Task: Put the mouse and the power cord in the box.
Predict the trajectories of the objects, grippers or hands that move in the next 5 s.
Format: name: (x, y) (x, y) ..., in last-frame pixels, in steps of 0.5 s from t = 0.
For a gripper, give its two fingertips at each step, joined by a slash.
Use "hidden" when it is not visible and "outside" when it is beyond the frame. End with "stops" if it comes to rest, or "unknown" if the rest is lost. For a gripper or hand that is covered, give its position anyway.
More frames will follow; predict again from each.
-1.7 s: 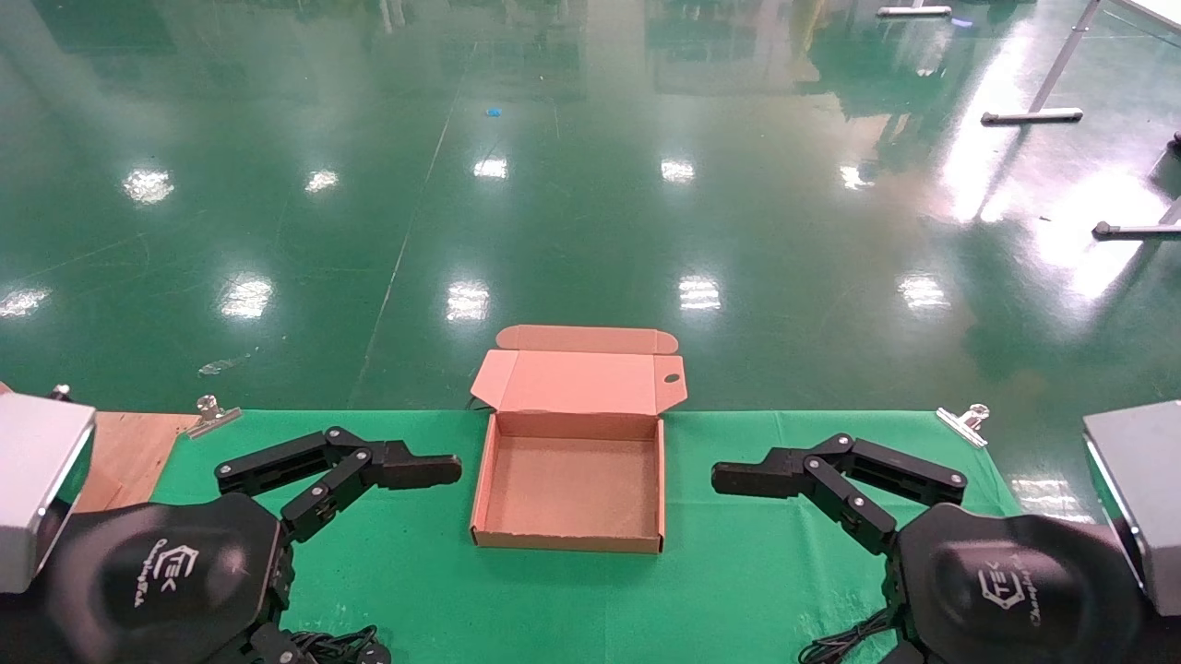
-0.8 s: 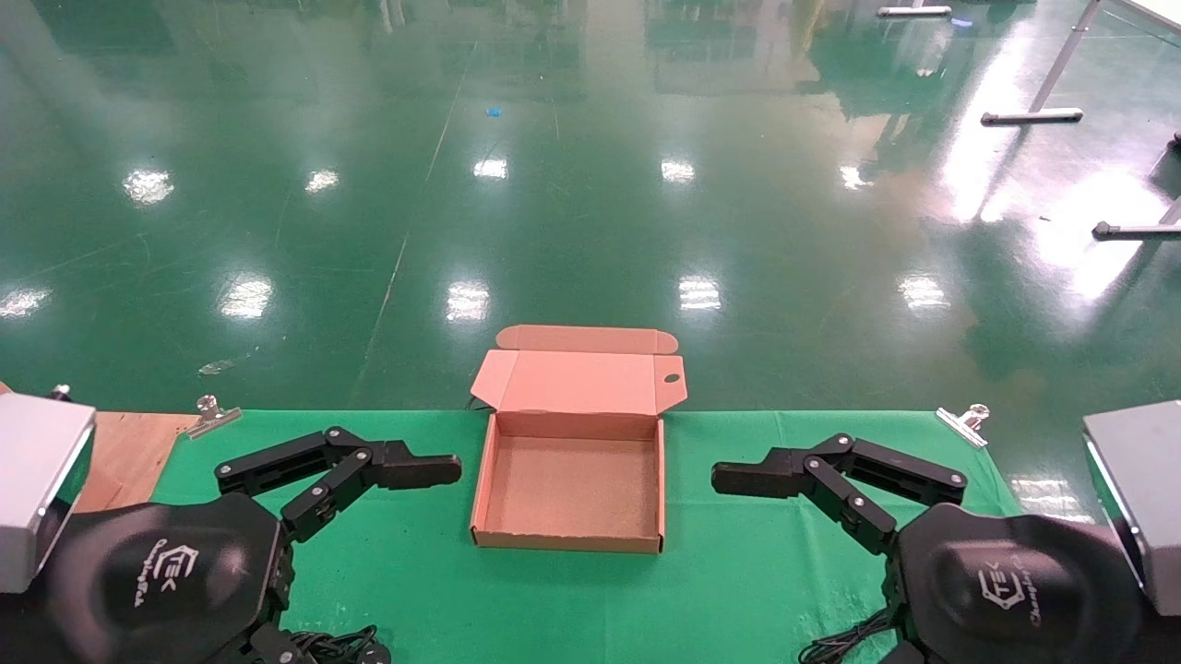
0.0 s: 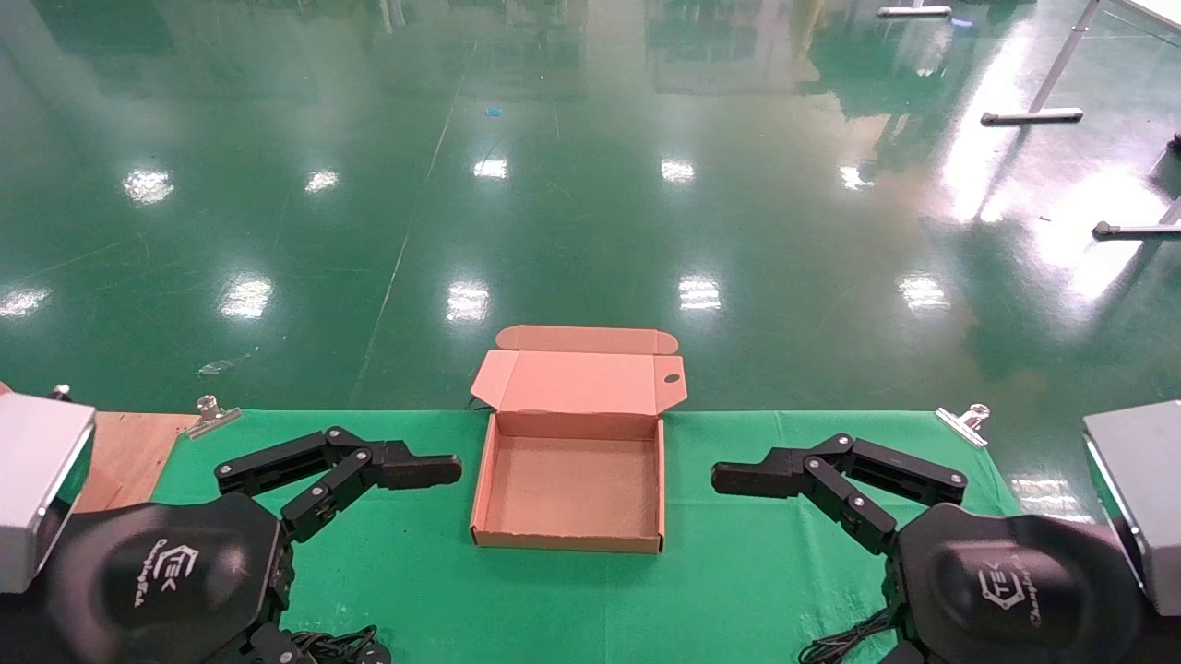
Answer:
black wired mouse: (978, 653) (978, 653) (978, 653) (978, 653) (978, 653) (978, 653) (978, 653) (978, 653) (974, 652) (935, 622) (849, 547)
black power cord: (304, 653) (304, 653) (304, 653) (304, 653) (304, 653) (304, 653) (304, 653) (307, 652) (310, 650) (320, 626) (341, 547)
robot's left gripper: (438, 658)/(441, 491) (440, 662)/(444, 495) outside/(451, 559) outside/(366, 587) outside/(314, 594) outside/(301, 600) outside/(302, 603) outside/(307, 614) outside/(309, 642) (313, 646)/(318, 626) (335, 525)/(342, 506)
robot's right gripper: outside/(725, 527) outside/(724, 531) outside/(720, 590) outside/(779, 595) (861, 660)/(820, 584) outside/(826, 594) outside/(829, 600) outside/(832, 614) (848, 662)/(834, 635) (830, 618)/(826, 610) (780, 464)/(777, 458)

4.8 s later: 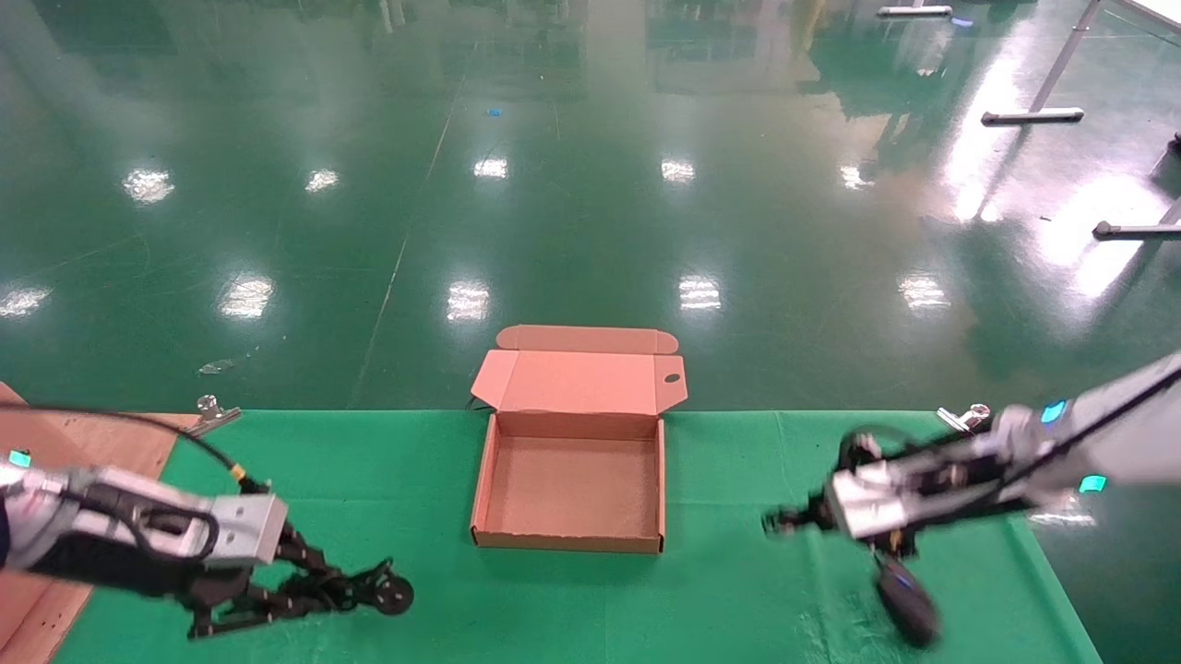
black wired mouse: (888, 579) (790, 498) (693, 416) (628, 383) (612, 422) (596, 462) (588, 488) stops
black power cord: (330, 594) (357, 476) (383, 358) (394, 299) (384, 326) (373, 354) (378, 376) (421, 408) (485, 452) (547, 470) (572, 477)
robot's left gripper: (319, 596)/(325, 576) (382, 393)/(386, 375) (404, 304)/(407, 288) (377, 302)/(378, 285) (333, 324)/(333, 307) (337, 367)/(339, 351) (371, 376)/(372, 361) (407, 420)/(409, 404) (486, 453)/(489, 438) (548, 466)/(550, 451) (559, 473)/(561, 458)
robot's right gripper: (807, 535)/(804, 529) (705, 370)/(703, 363) (623, 316)/(622, 310) (566, 356)/(565, 350) (533, 436)/(531, 431) (554, 454)/(552, 448) (553, 457)/(550, 444) (567, 441)/(563, 402) (615, 411)/(626, 353) (657, 417)/(673, 352) (667, 415)/(683, 349)

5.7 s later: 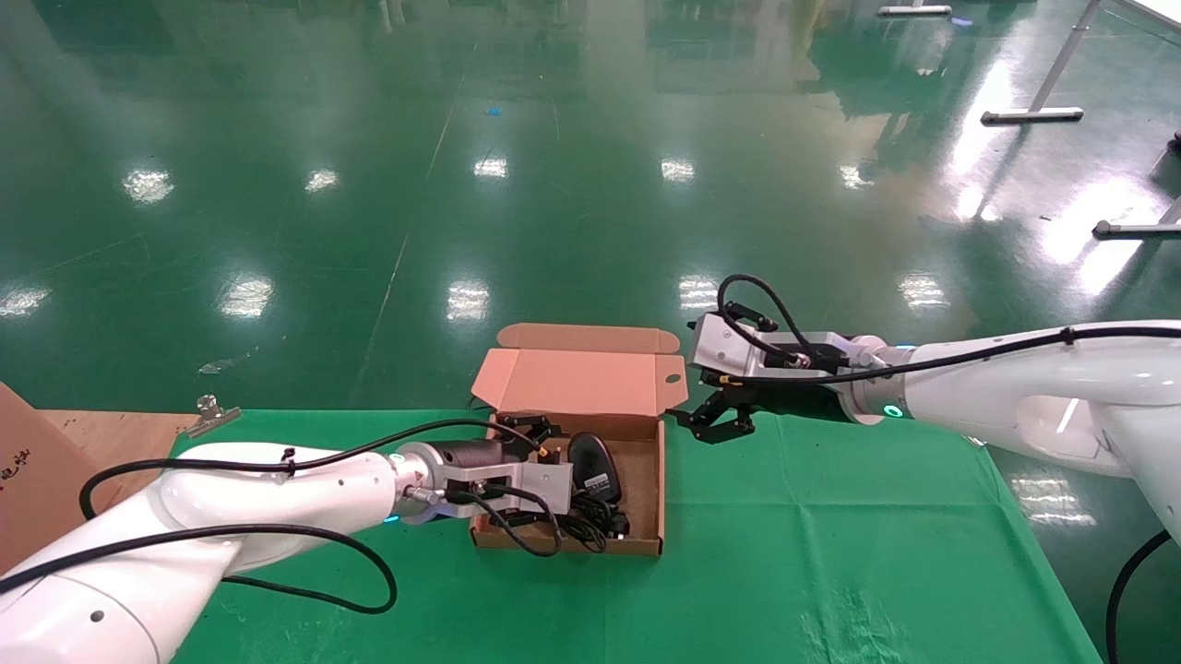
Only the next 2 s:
robot's left gripper: (556, 481)/(560, 448) (564, 490)/(556, 430) (558, 482)/(534, 406) (528, 494)/(500, 401) (461, 608)/(455, 462)
robot's right gripper: (663, 419)/(679, 353) (625, 441)/(650, 373) (612, 455)/(644, 381) (641, 496)/(669, 400) (706, 641)/(712, 488)

